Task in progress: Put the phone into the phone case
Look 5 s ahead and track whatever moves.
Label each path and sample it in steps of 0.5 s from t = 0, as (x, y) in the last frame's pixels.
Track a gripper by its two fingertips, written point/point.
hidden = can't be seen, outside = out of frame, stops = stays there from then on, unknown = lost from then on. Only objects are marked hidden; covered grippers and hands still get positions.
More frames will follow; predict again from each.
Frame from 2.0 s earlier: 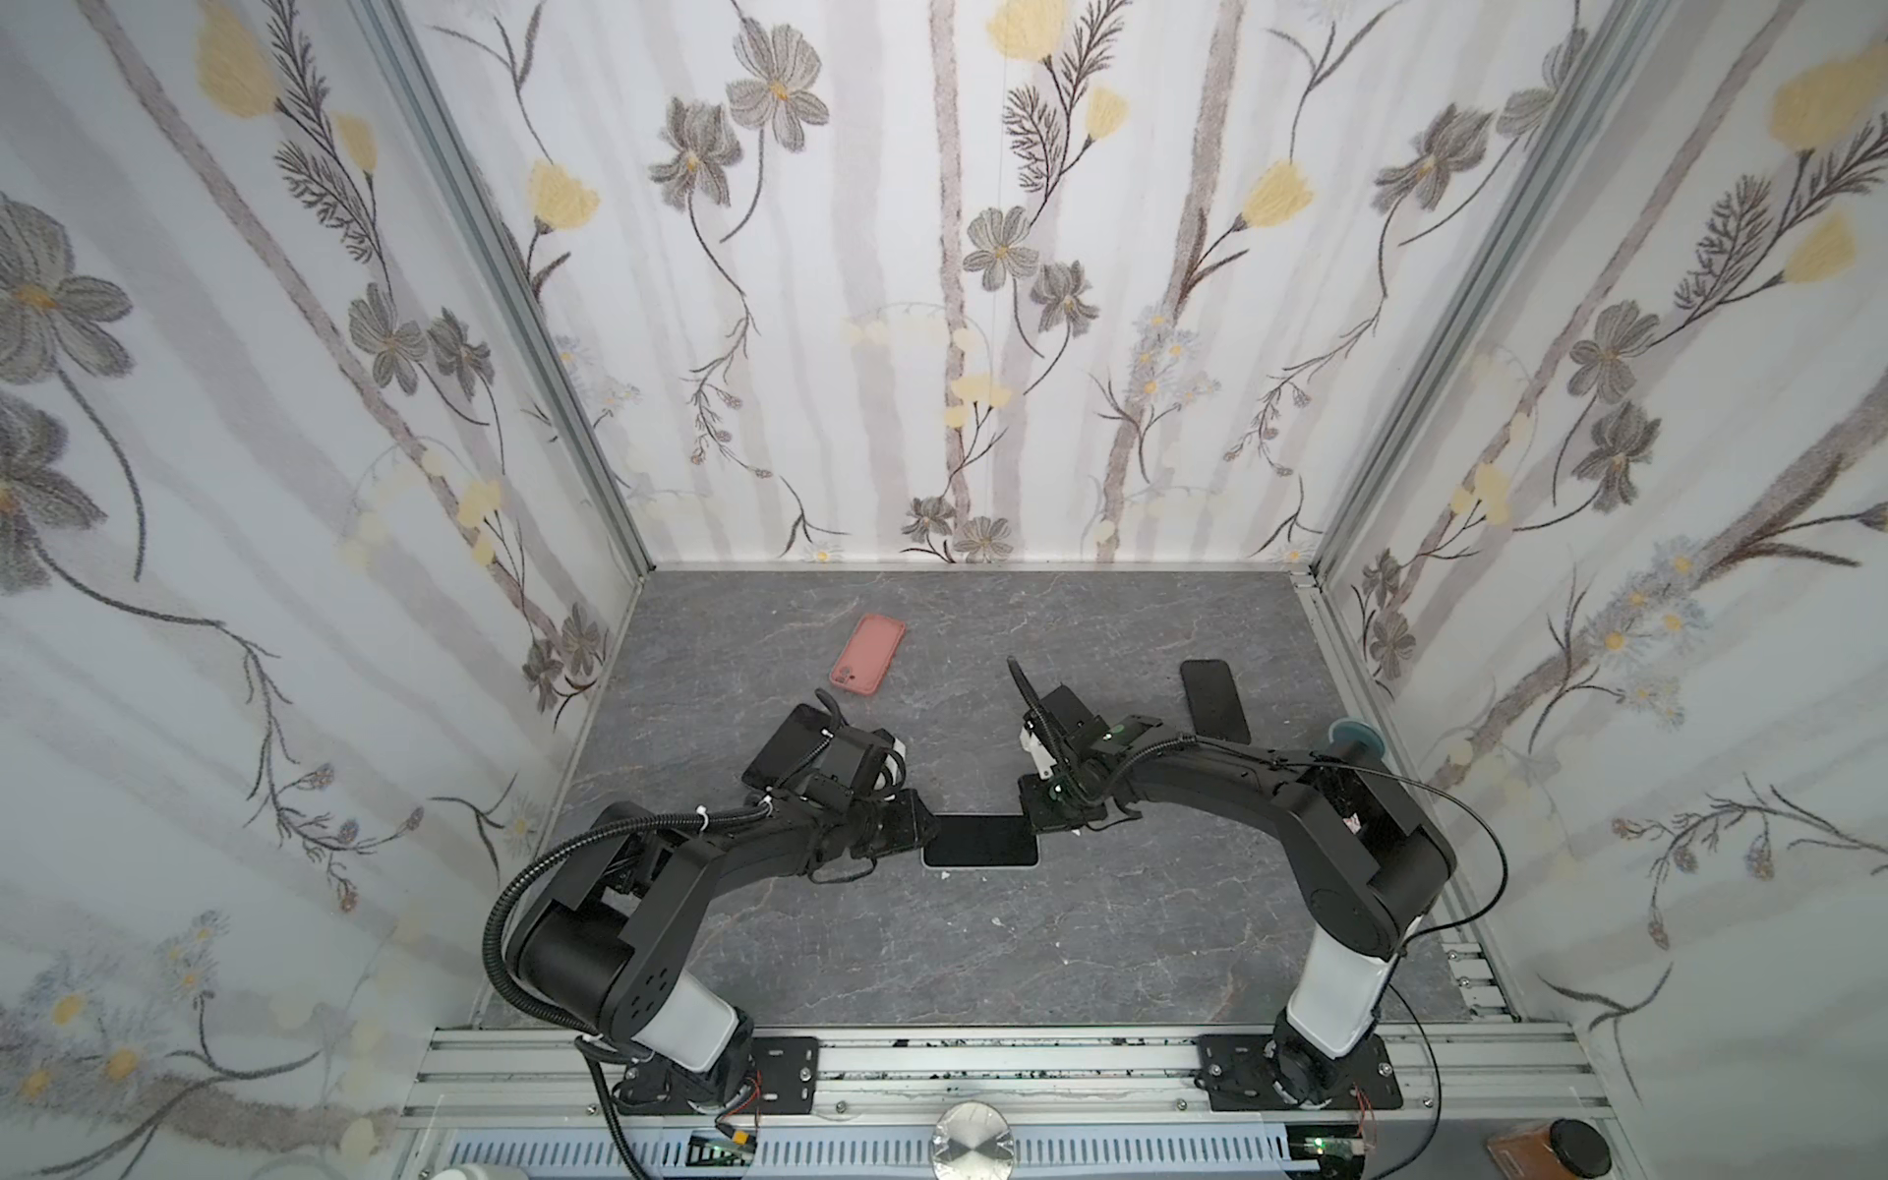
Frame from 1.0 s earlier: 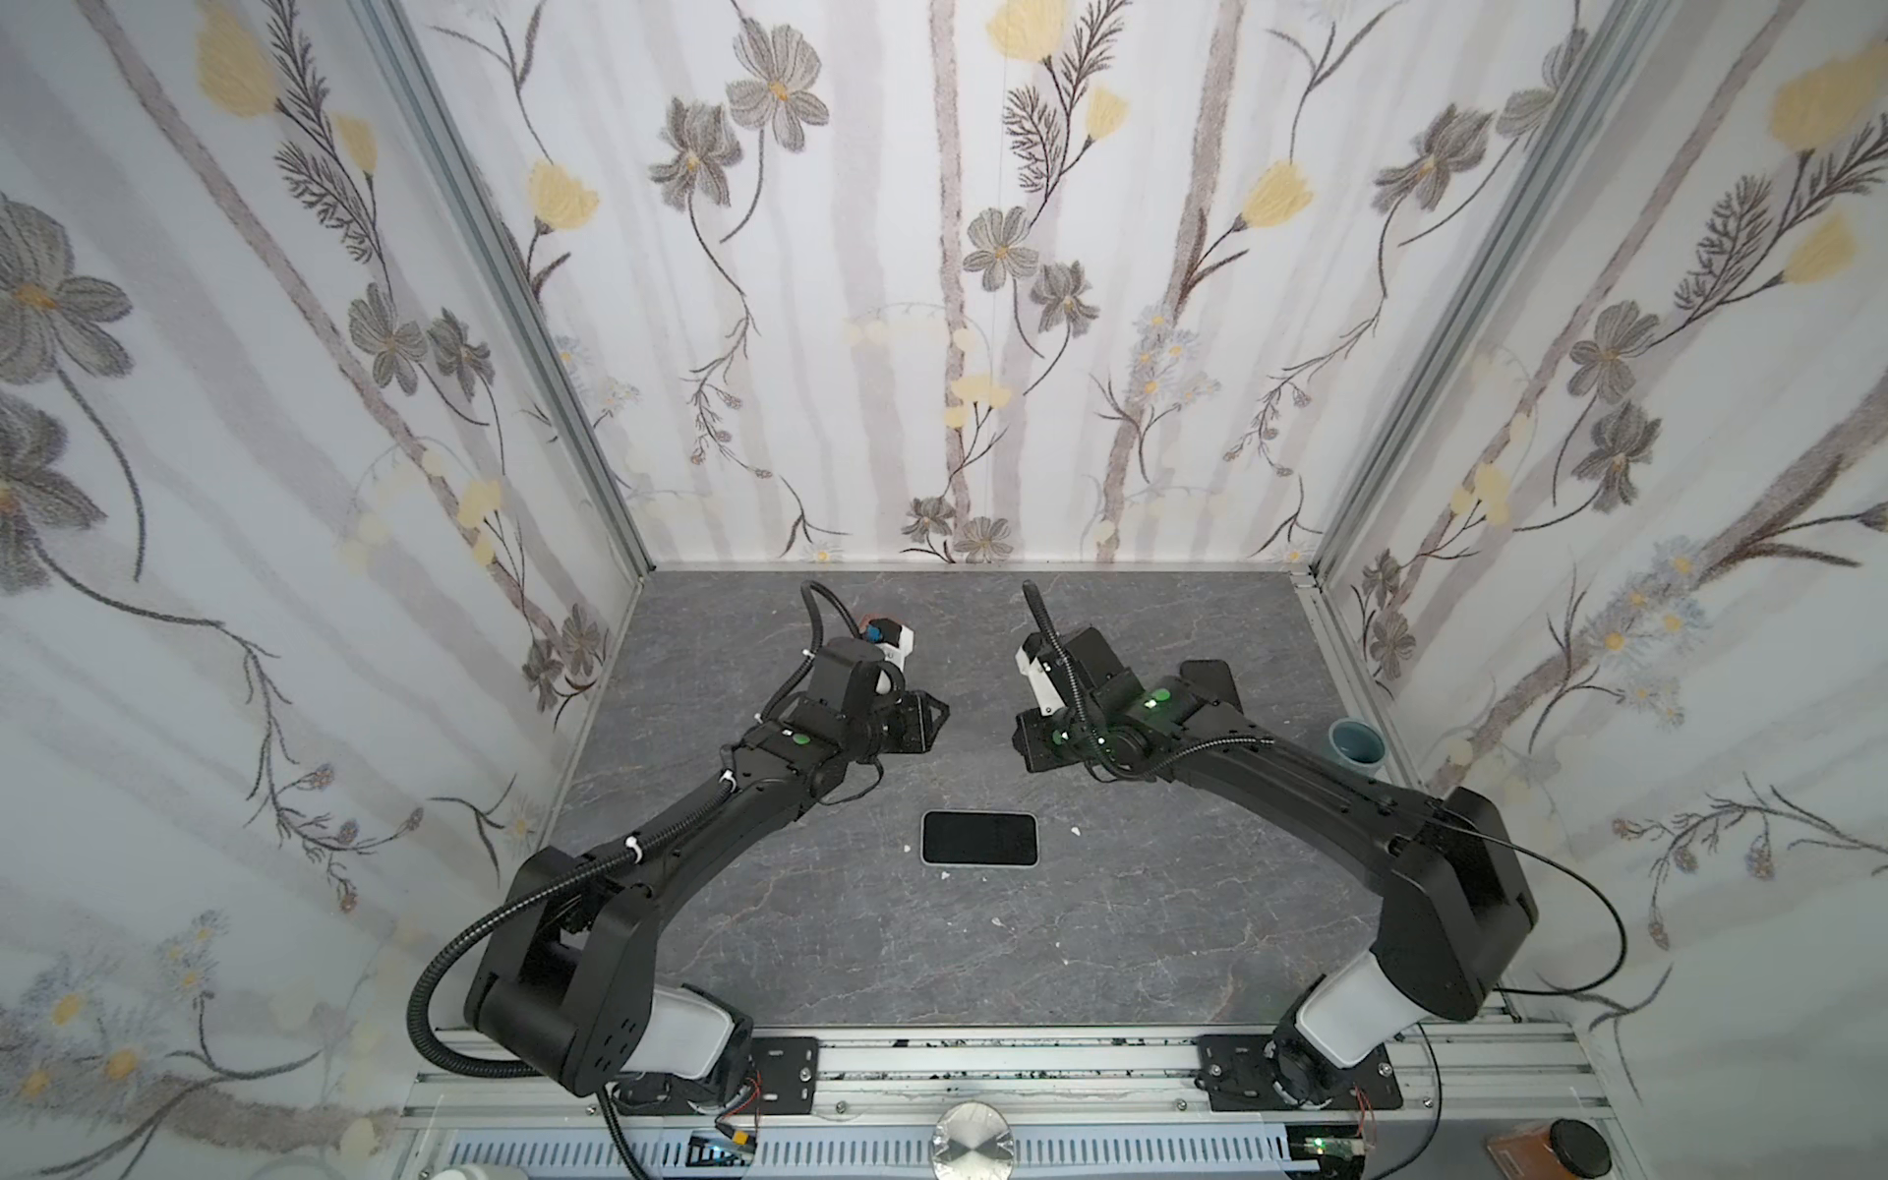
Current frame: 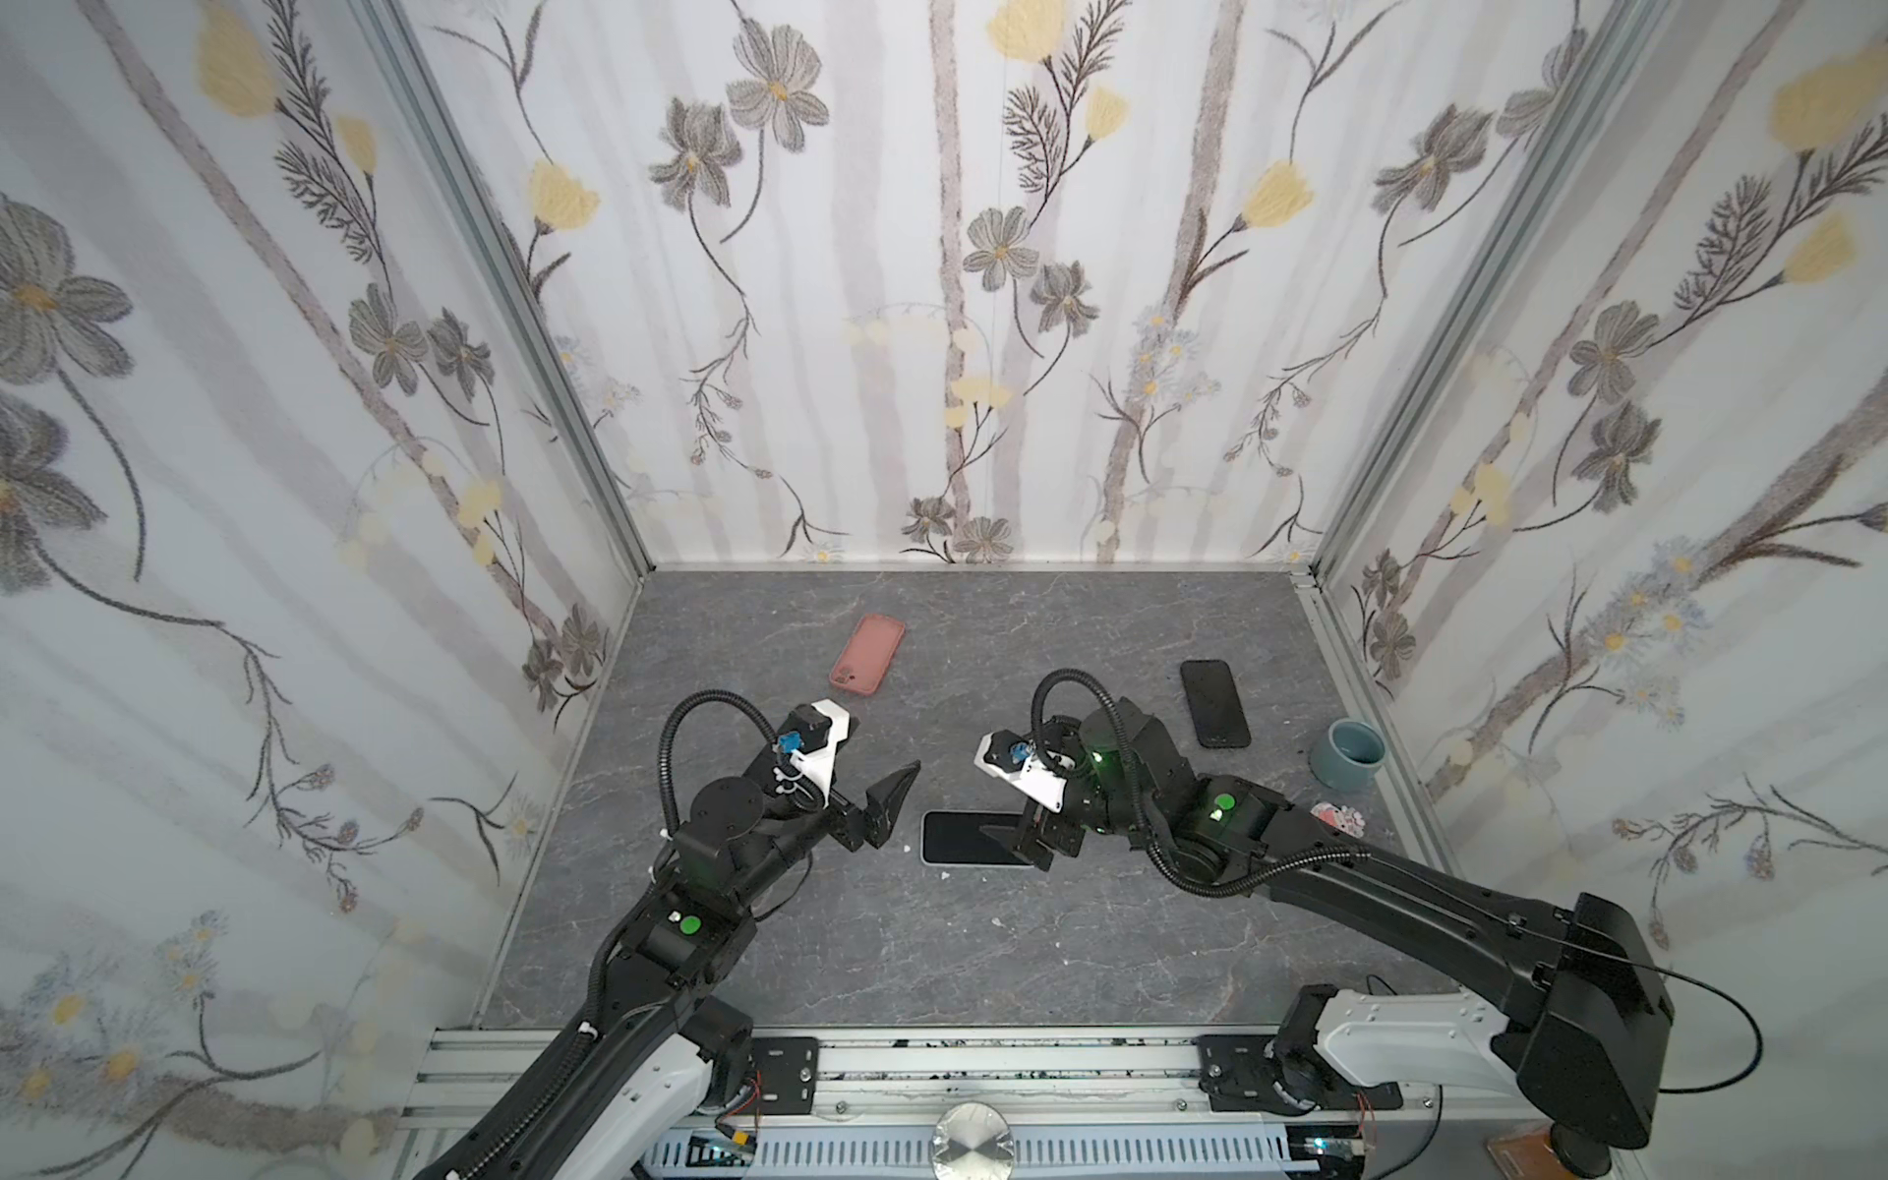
robot's left gripper: (857, 723)/(916, 763) (857, 766)/(916, 828) (844, 767)/(907, 819) (827, 767)/(893, 813) (826, 766)/(892, 813) (826, 767)/(892, 813) (845, 767)/(900, 802) (873, 774)/(917, 782) (896, 827)/(921, 823) (903, 825)/(925, 822) (915, 823)/(924, 821)
robot's right gripper: (984, 828)/(1012, 748) (988, 866)/(991, 781) (993, 894)/(986, 816) (988, 889)/(983, 815) (987, 881)/(983, 808) (989, 873)/(986, 805) (986, 829)/(1003, 774) (1012, 831)/(1044, 800) (1023, 825)/(1049, 810) (1026, 842)/(1045, 832) (1024, 847)/(1041, 838)

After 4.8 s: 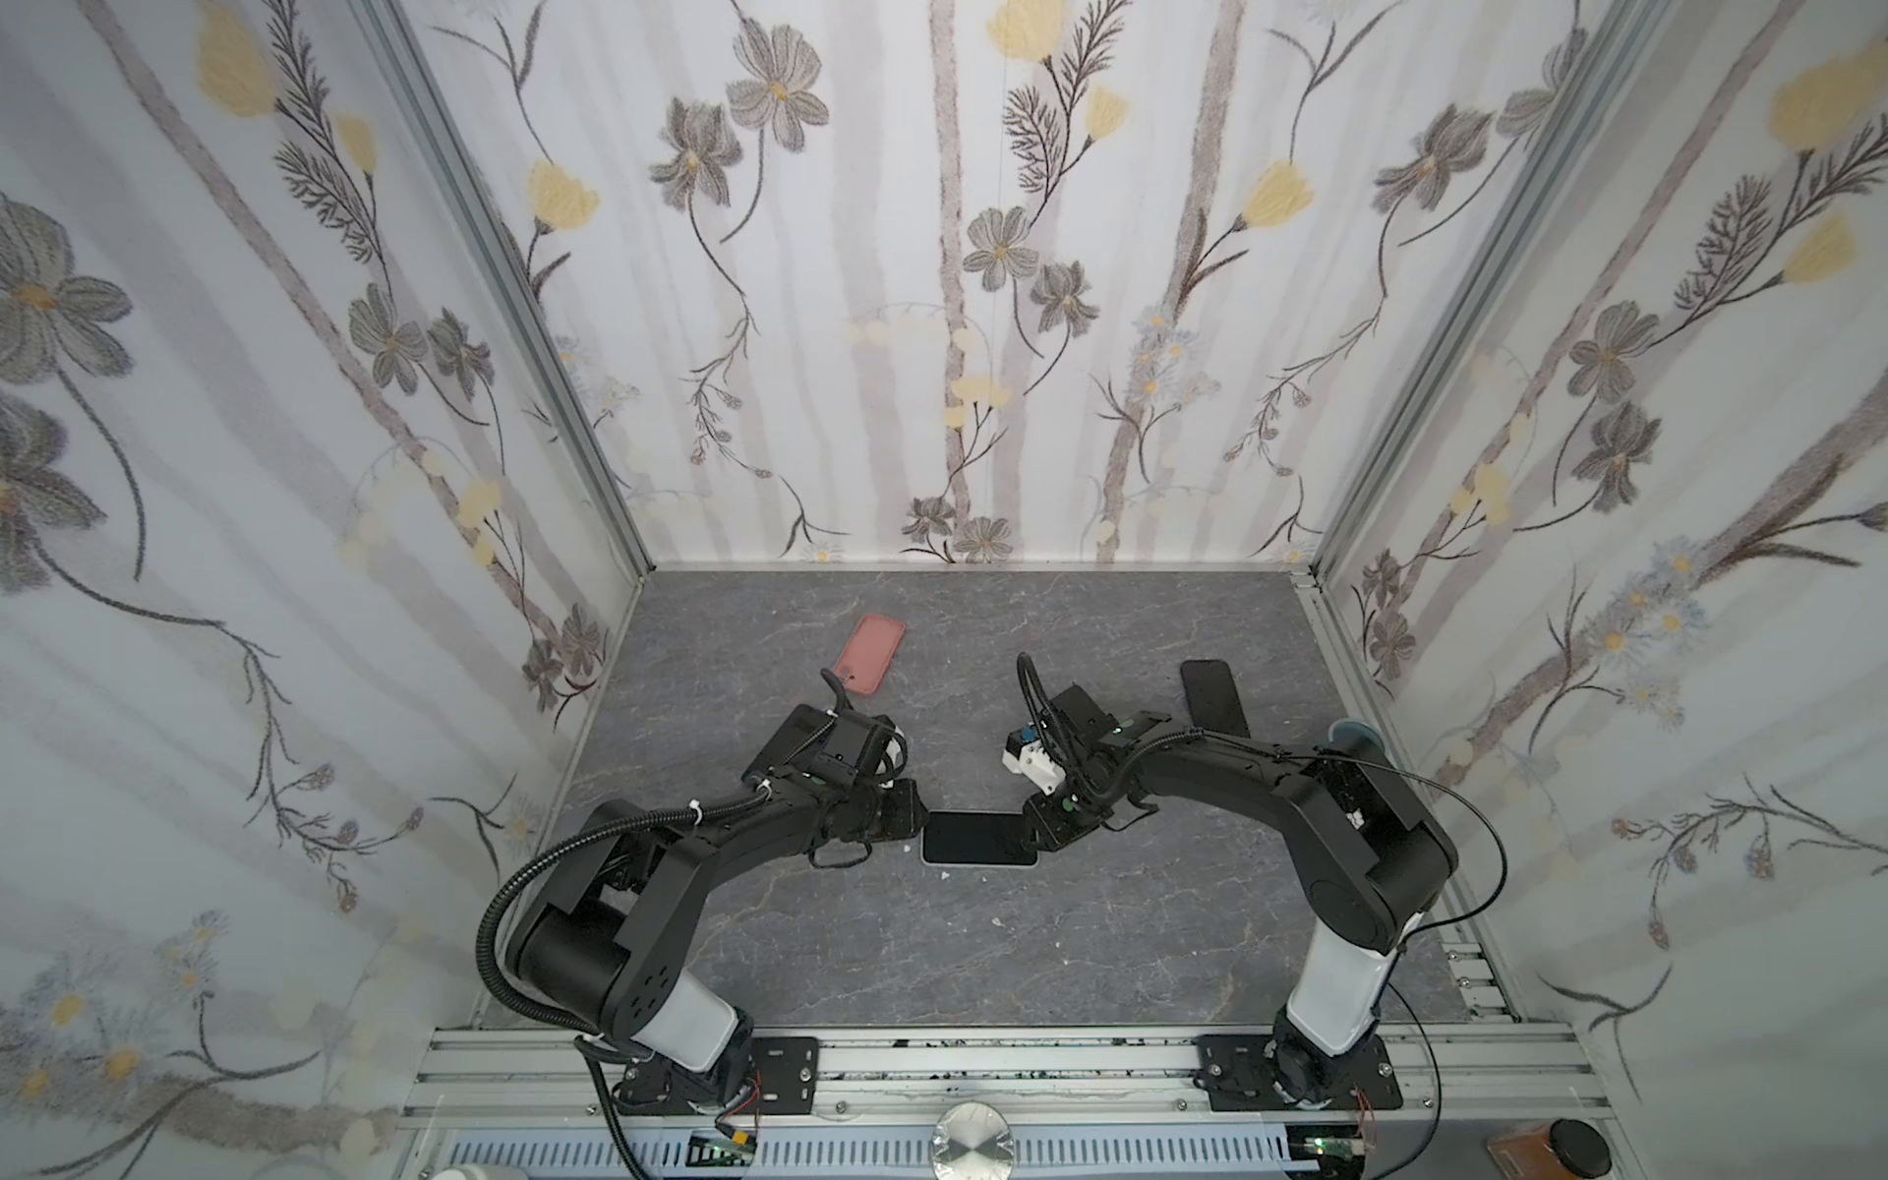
phone in pale blue case: (979, 838) (979, 838) (979, 838) (979, 838) (979, 838) (979, 838) (979, 838) (985, 832) (1053, 782) (1118, 746) (1121, 740)
robot's left gripper: (908, 819)/(927, 817) (922, 820)/(928, 819) (923, 817)/(926, 817) (916, 782)/(937, 783) (829, 730)/(904, 748) (800, 740)/(877, 760) stops
robot's right gripper: (1024, 846)/(1041, 837) (1025, 847)/(1041, 839) (1024, 847)/(1042, 837) (1002, 834)/(1028, 805) (986, 858)/(1005, 803) (976, 868)/(997, 801) (983, 870)/(999, 809) (987, 859)/(1006, 811) (1042, 802)/(1079, 773) (1093, 749)/(1145, 739) (1089, 715)/(1148, 711)

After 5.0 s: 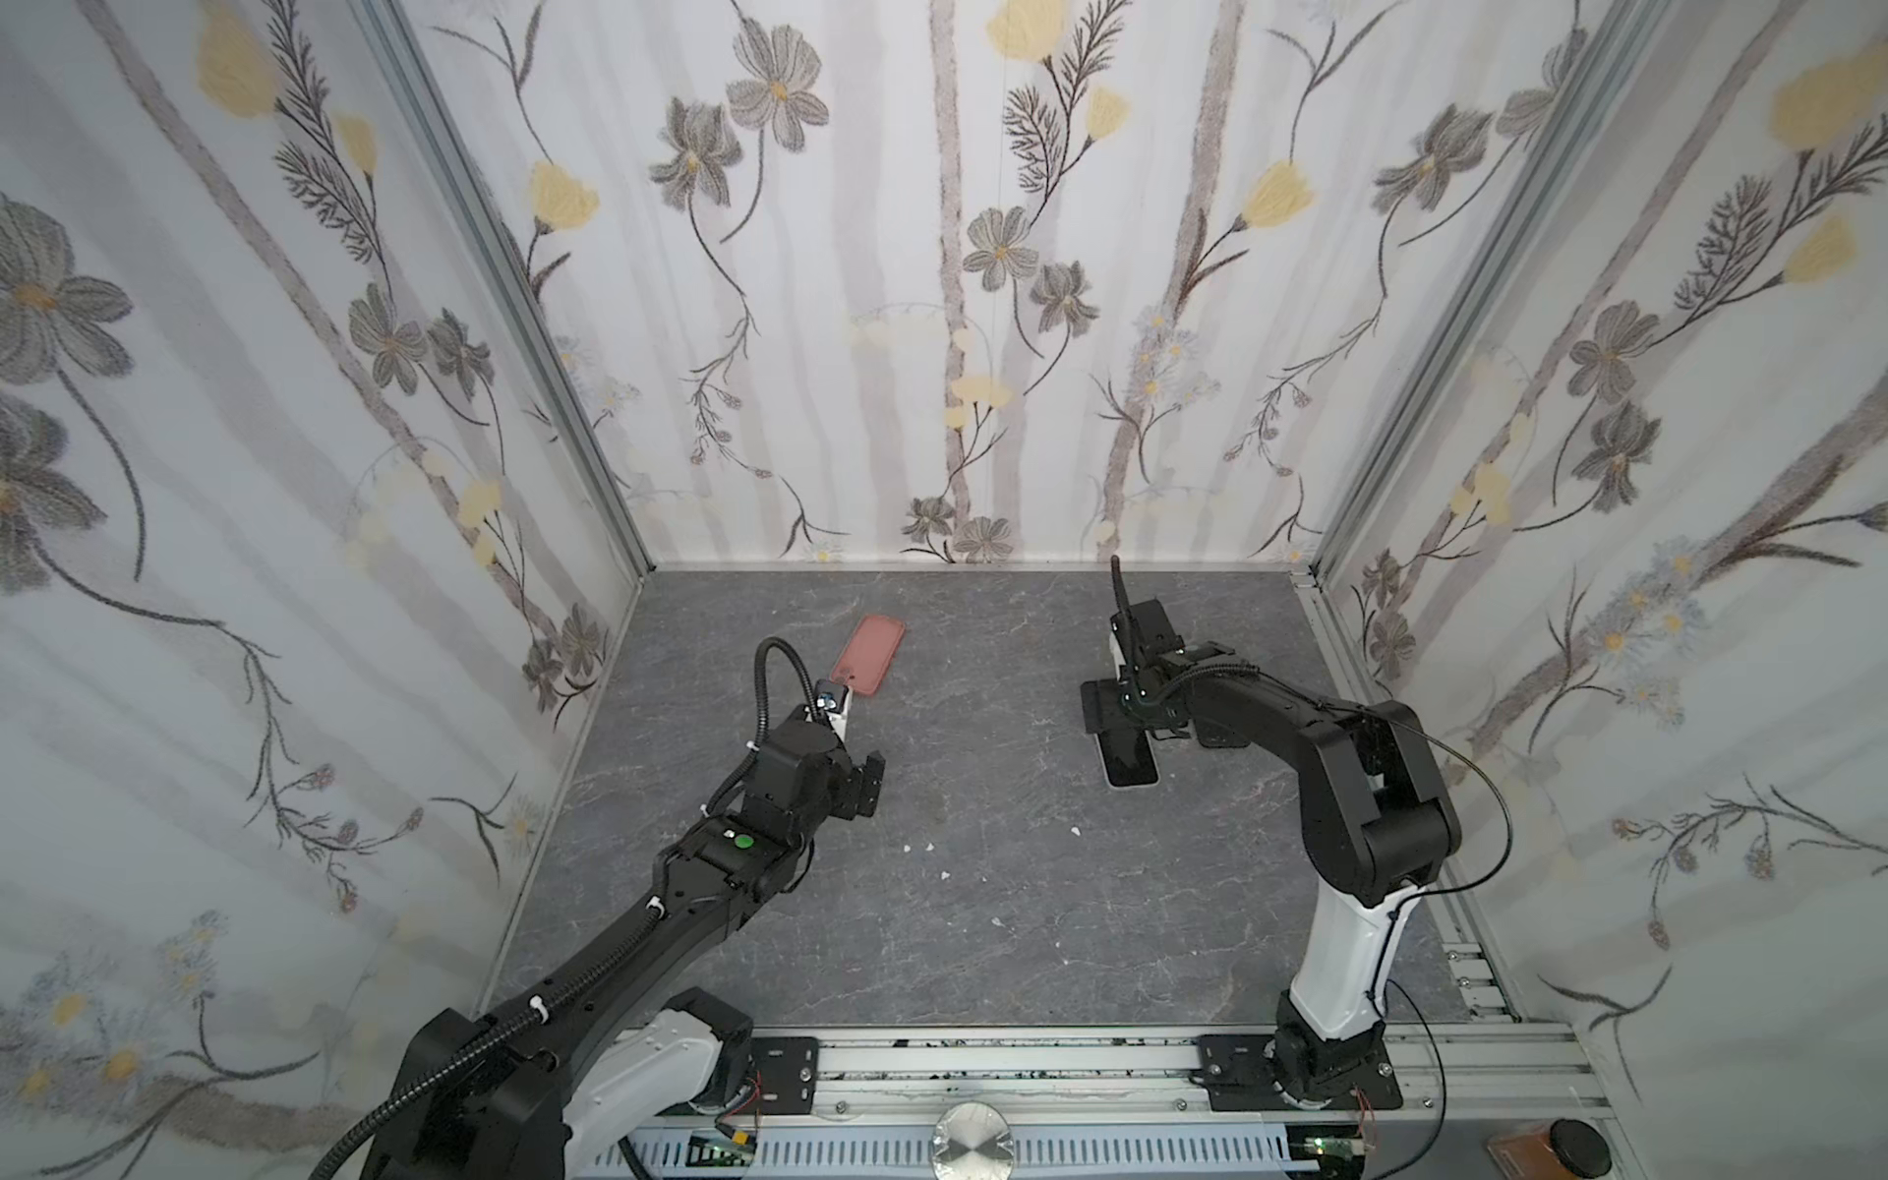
pink phone case: (867, 652) (867, 652) (867, 652) (880, 662) (924, 698) (949, 754) (950, 770) stops
robot's left gripper: (803, 737)/(873, 755) (841, 699)/(901, 710) (870, 652)/(909, 655) (887, 667)/(917, 671) (936, 711)/(941, 713) (963, 787)/(967, 790) (938, 763)/(958, 793) (799, 693)/(858, 714) (748, 739)/(811, 745) (762, 749)/(820, 754) (774, 759)/(829, 770)
robot's right gripper: (1089, 715)/(1148, 711) (1089, 693)/(1151, 687) (1085, 732)/(1146, 721) (1089, 738)/(1149, 727) (1095, 732)/(1155, 720) (1100, 737)/(1160, 725) (1104, 746)/(1165, 733) stops

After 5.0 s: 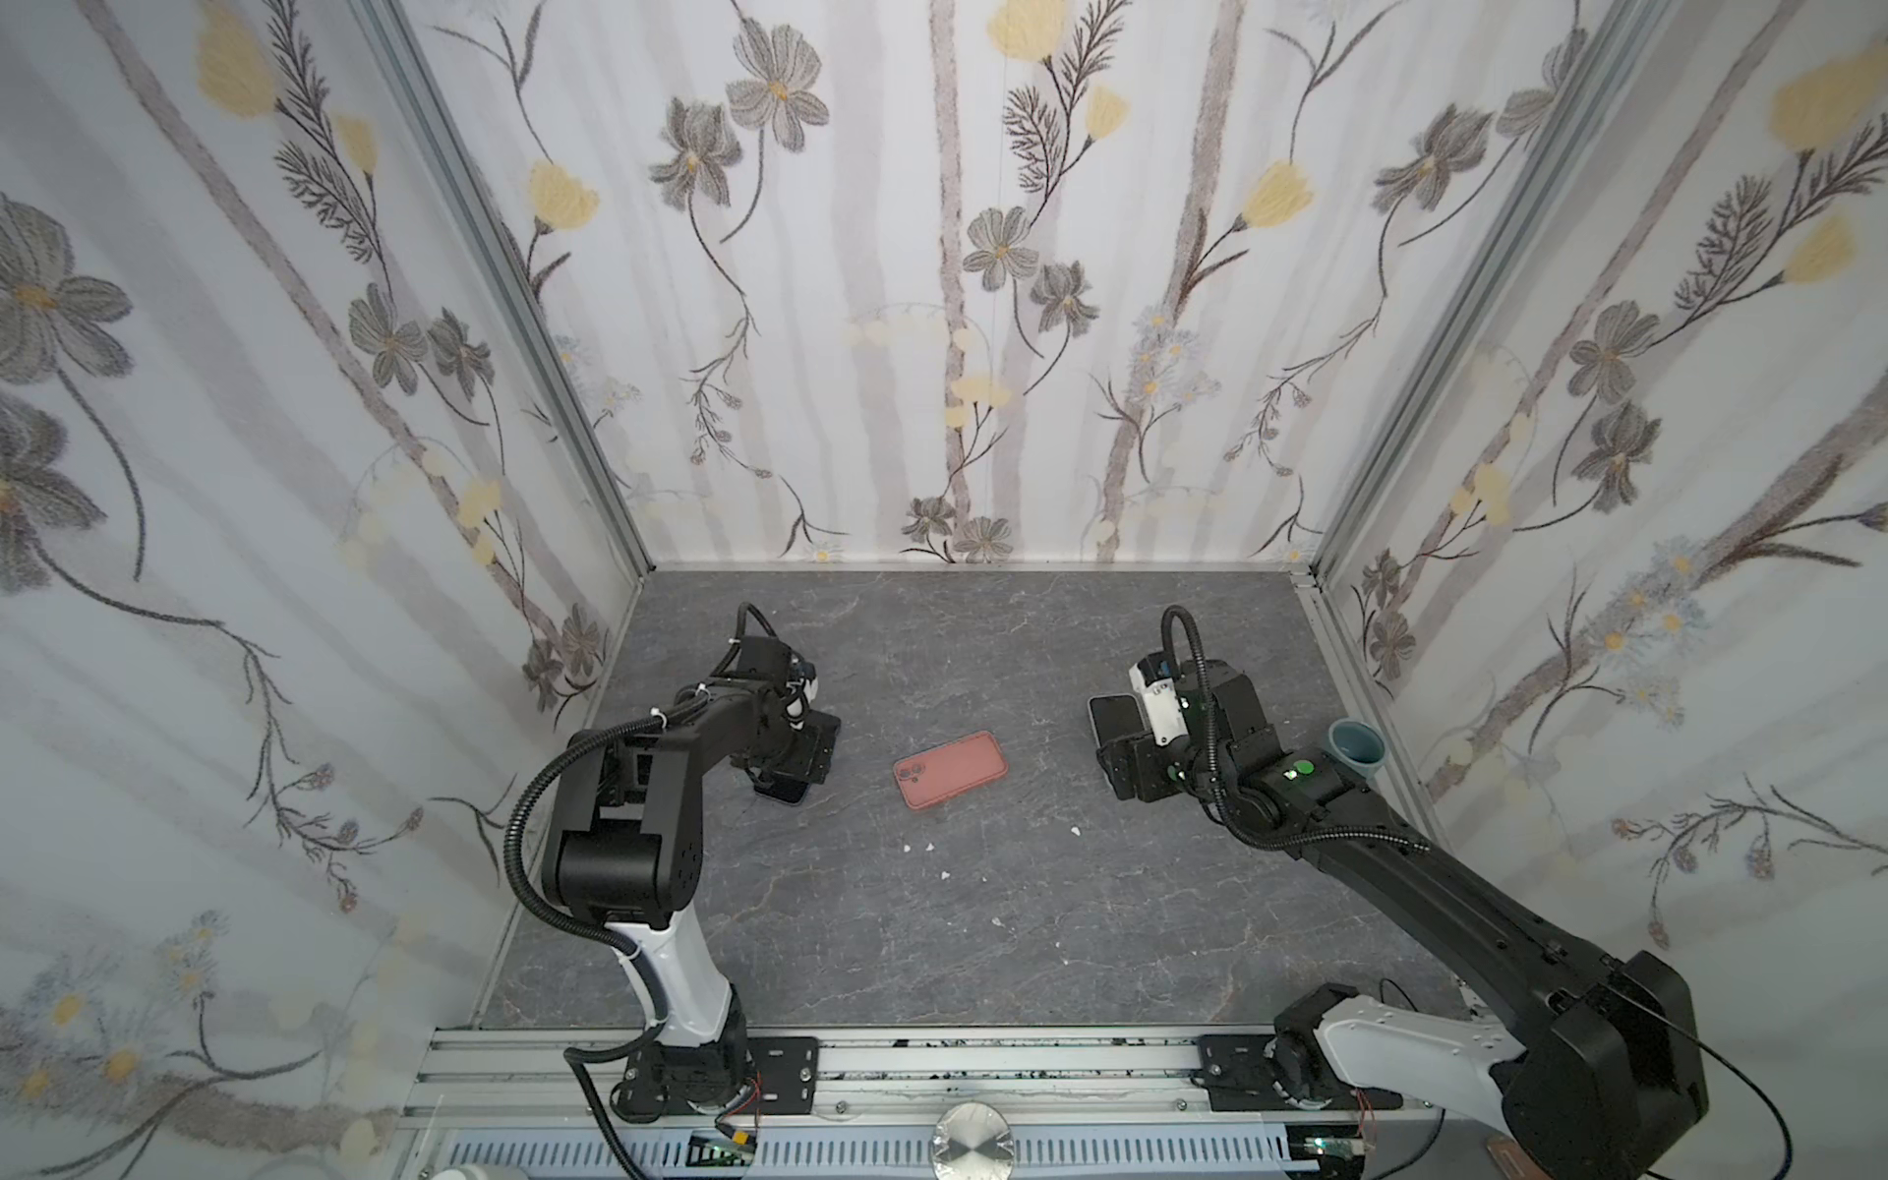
black phone: (797, 755) (801, 753) (807, 750) (811, 742) (807, 725) (857, 681) (944, 693) (985, 729) (979, 735) (985, 726) (1031, 687)
robot's left gripper: (774, 759)/(829, 770) (787, 763)/(827, 774) (790, 756)/(830, 766) (792, 749)/(834, 755) (787, 741)/(829, 747) (822, 671)/(866, 683) (935, 684)/(963, 731) (958, 710)/(977, 765) (955, 716)/(971, 772) (926, 689)/(963, 774) (864, 660)/(941, 708)
robot's right gripper: (1100, 755)/(1157, 738) (1099, 754)/(1157, 737) (1092, 748)/(1148, 731) (1086, 737)/(1142, 721) (1093, 728)/(1150, 712) (1089, 702)/(1144, 690) (1042, 693)/(1080, 680) (1019, 712)/(1038, 704) (1011, 728)/(1014, 727) (1015, 720)/(1017, 720) (1056, 680)/(1059, 681)

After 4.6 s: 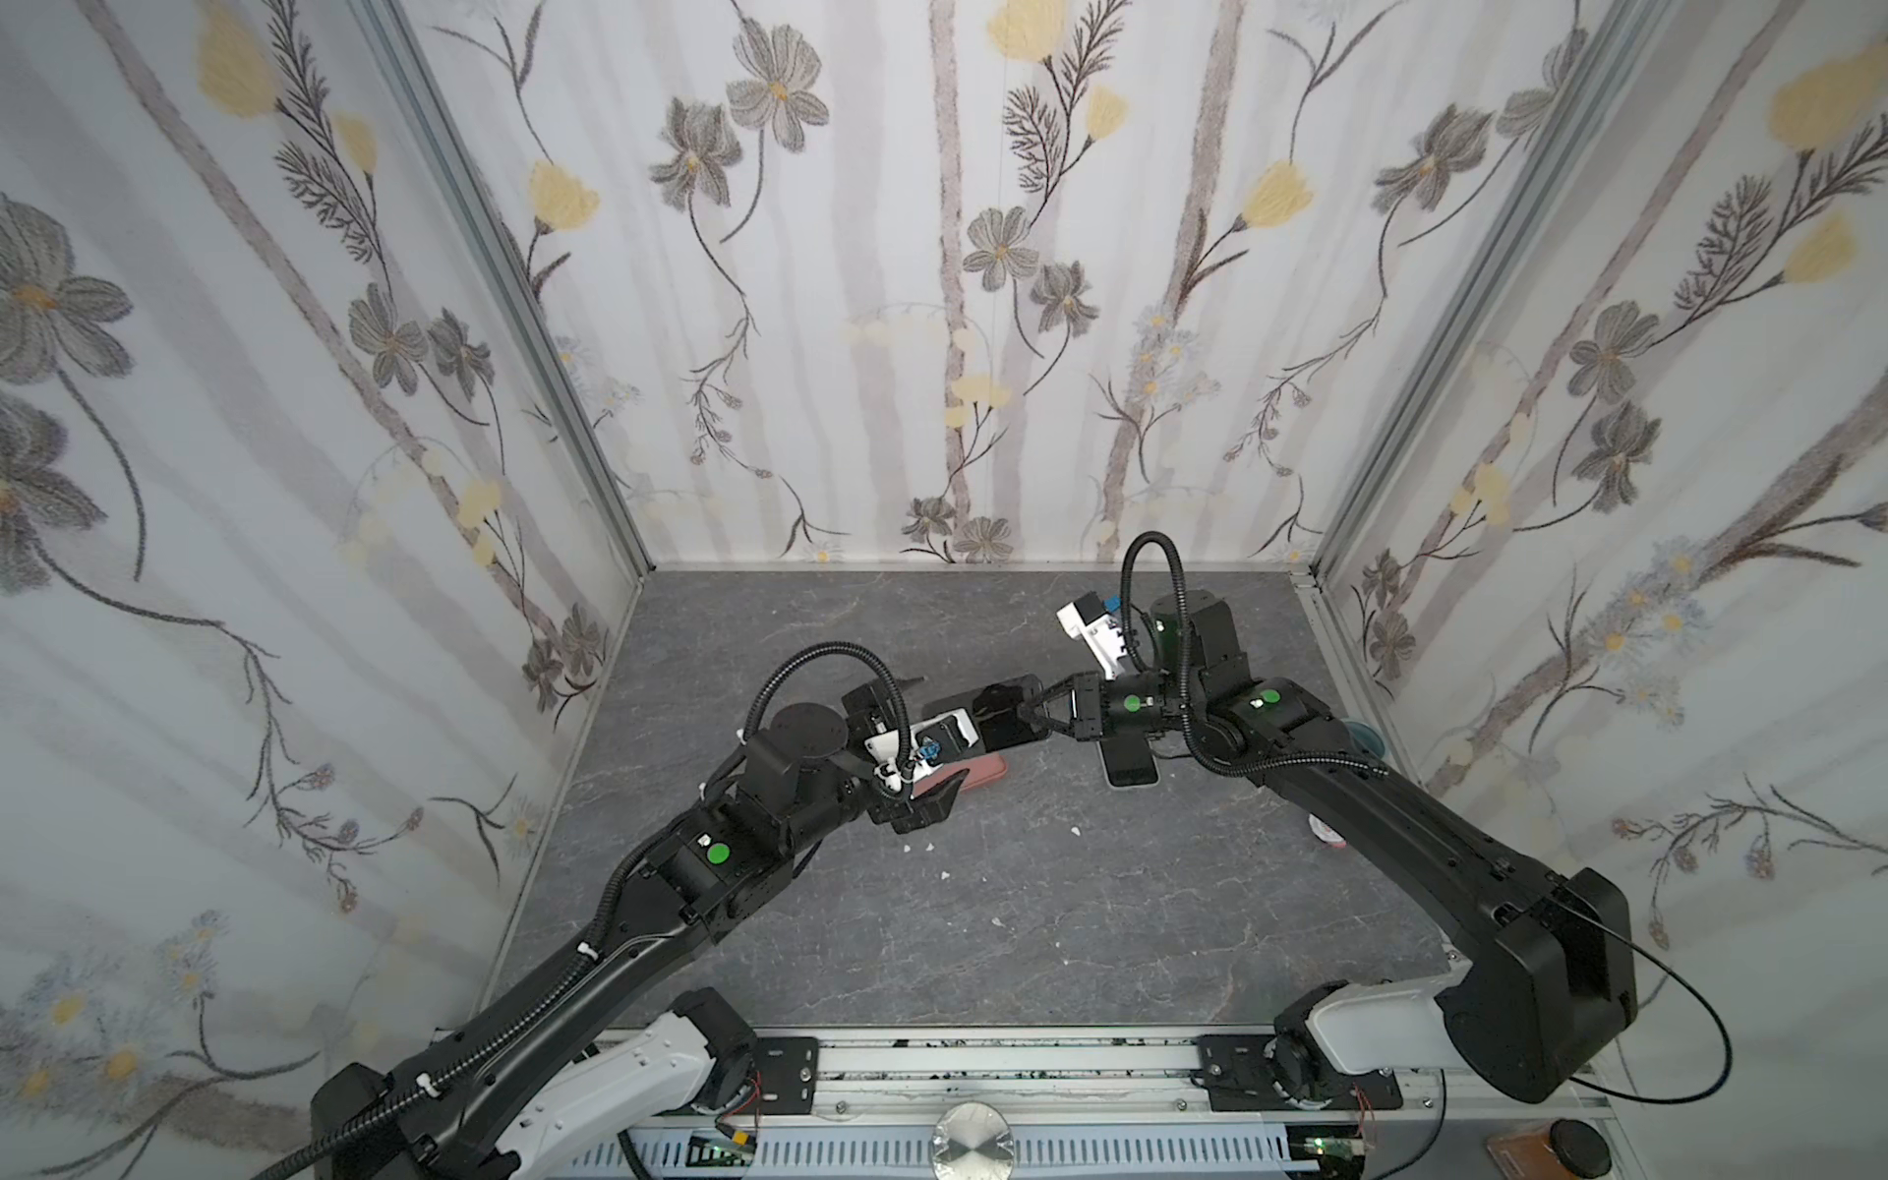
pink phone case: (950, 770) (950, 770) (950, 770) (952, 774) (968, 797) stops
black phone: (988, 723) (1041, 678) (1021, 708) (1007, 742) (1014, 773) (1004, 774) (988, 779) stops
robot's left gripper: (921, 684)/(963, 769) (864, 675)/(937, 706) (885, 750)/(940, 742) (879, 770)/(931, 755) (896, 790)/(944, 776) (914, 800)/(960, 787) (910, 795)/(957, 782) (914, 792)/(961, 777) (911, 761)/(958, 750) (906, 763)/(951, 749) (912, 784)/(953, 765)
robot's right gripper: (1021, 711)/(1023, 711) (1065, 678)/(1067, 678) (1031, 703)/(1034, 703) (1014, 735)/(1017, 735) (1034, 769)/(1037, 769) (1021, 768)/(1023, 769) (1005, 775)/(1008, 776) stops

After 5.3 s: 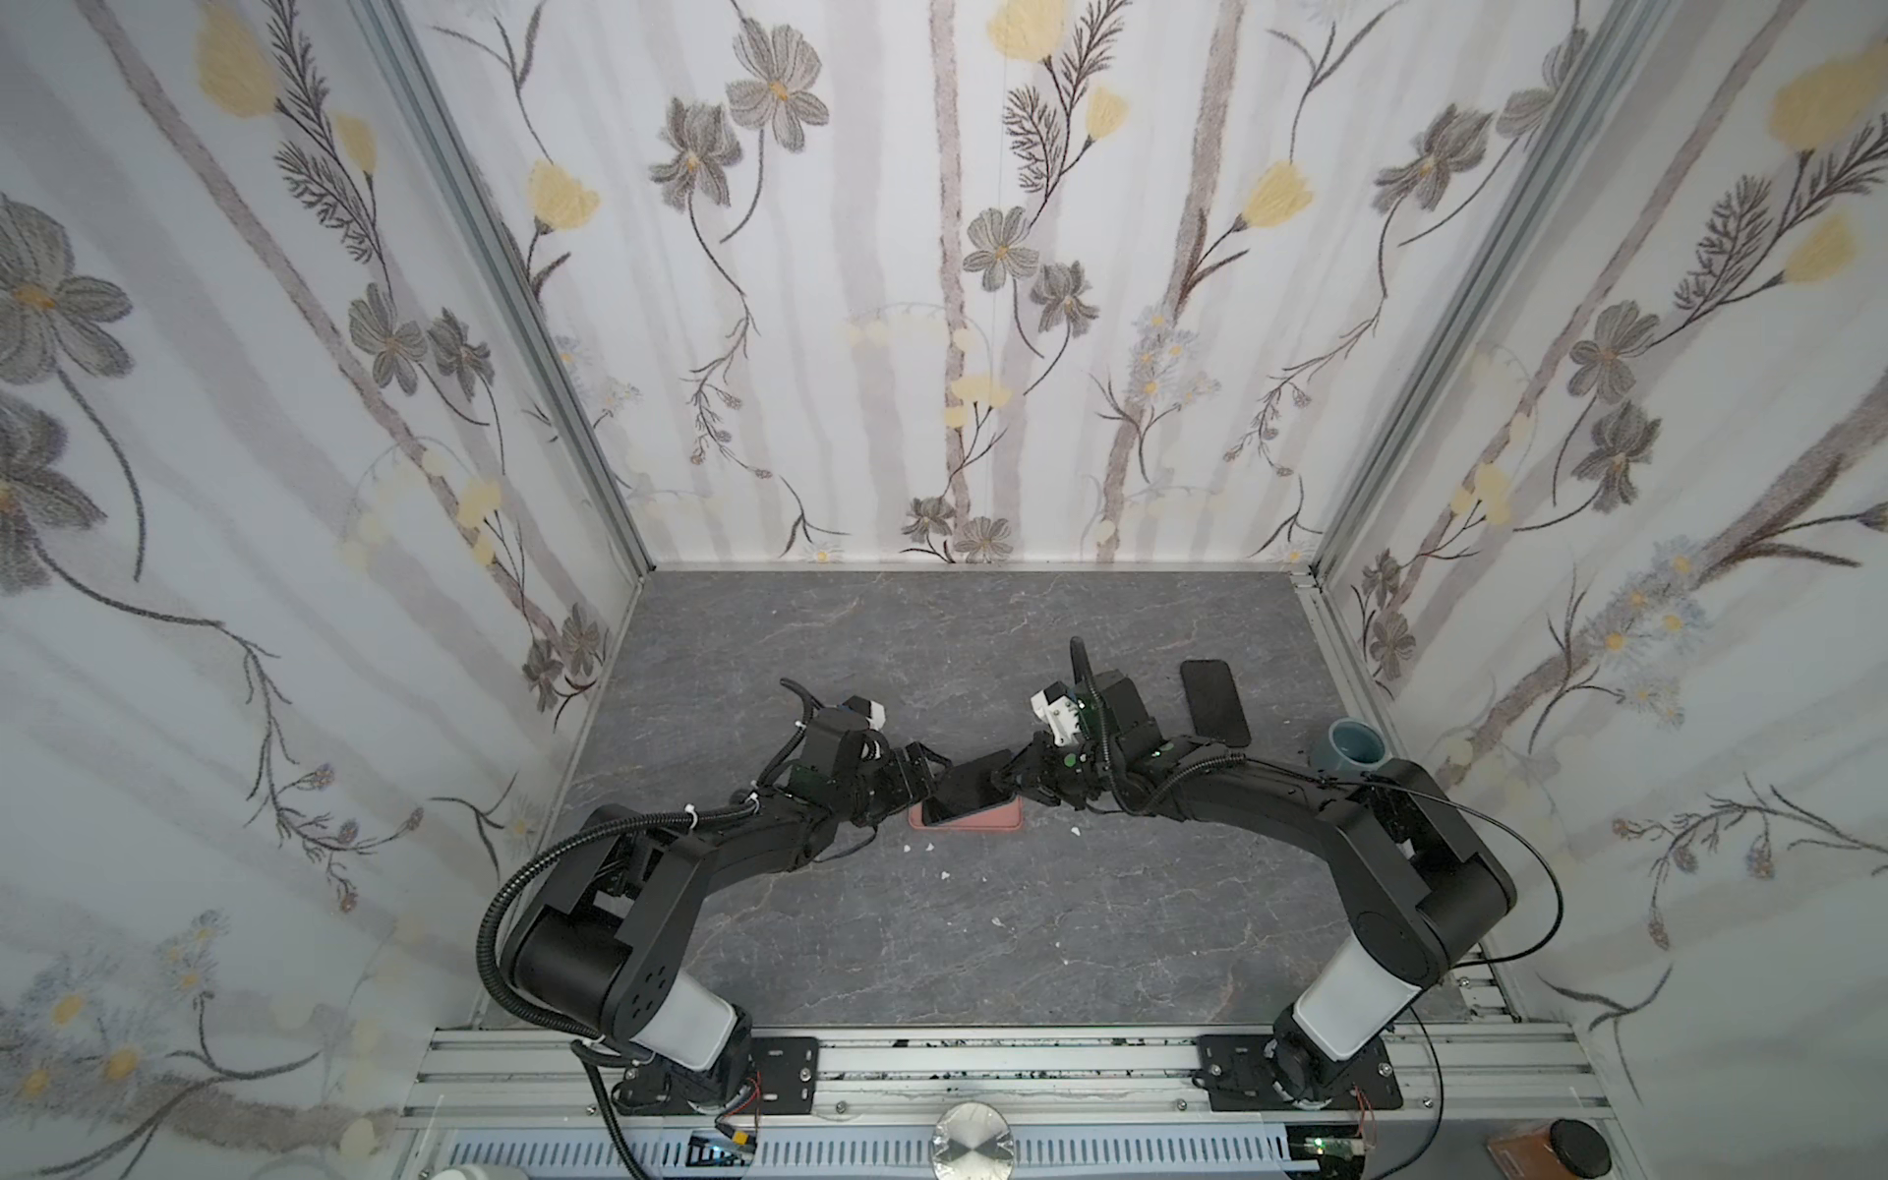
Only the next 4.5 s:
robot's left gripper: (908, 787)/(949, 765) (905, 795)/(944, 770) (911, 798)/(947, 772) (911, 799)/(944, 774) (910, 800)/(944, 774) (916, 808)/(951, 782) (903, 785)/(944, 763) (900, 805)/(935, 791) stops
robot's right gripper: (995, 780)/(997, 781) (995, 785)/(997, 787) (994, 789)/(996, 790) (993, 790)/(995, 792) (996, 797)/(1000, 800) (992, 798)/(1015, 808) (1007, 794)/(1034, 802) (1026, 817)/(1043, 822) (1025, 830)/(1030, 832) (1025, 832)/(1027, 832)

